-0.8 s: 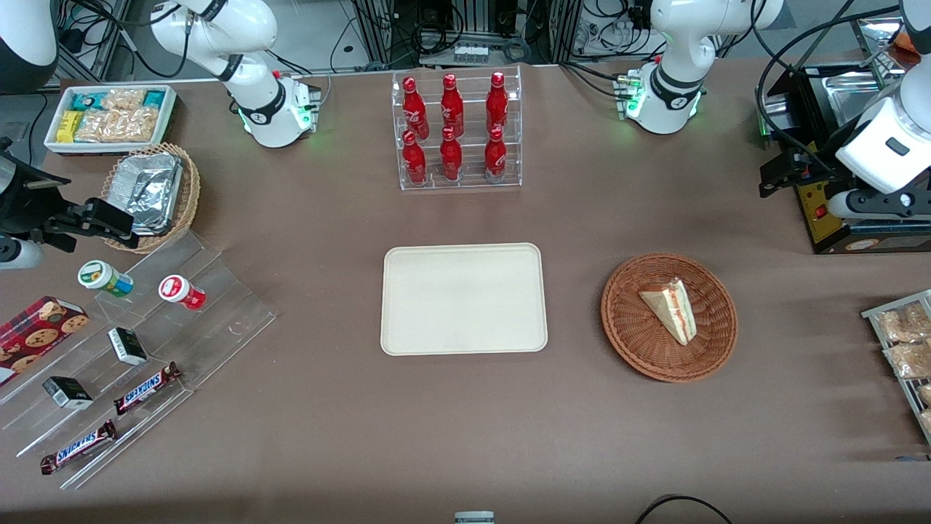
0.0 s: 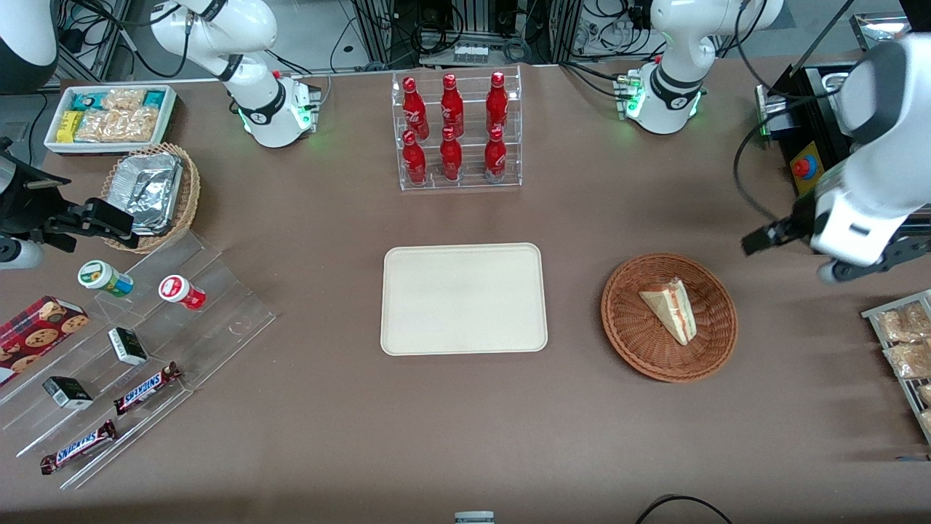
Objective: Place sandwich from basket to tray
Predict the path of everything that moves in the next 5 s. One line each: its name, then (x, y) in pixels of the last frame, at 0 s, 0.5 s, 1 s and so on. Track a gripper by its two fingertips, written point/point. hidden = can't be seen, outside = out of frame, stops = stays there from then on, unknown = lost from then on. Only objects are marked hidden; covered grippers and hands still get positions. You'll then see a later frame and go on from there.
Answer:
wrapped triangular sandwich: (671, 310) (671, 310) (671, 310) (671, 310) (671, 310) (669, 310) (590, 309) (512, 309) (484, 307) (480, 304) (475, 302)
right gripper: (826, 272)/(850, 269) (766, 287)/(788, 285) (706, 303)/(726, 300) (691, 309)/(711, 307) (686, 314)/(707, 312) (680, 319)/(701, 317) (592, 311)/(613, 310) (505, 304)/(525, 303) (502, 290)/(522, 289) (537, 273)/(559, 271) (573, 256)/(595, 253)

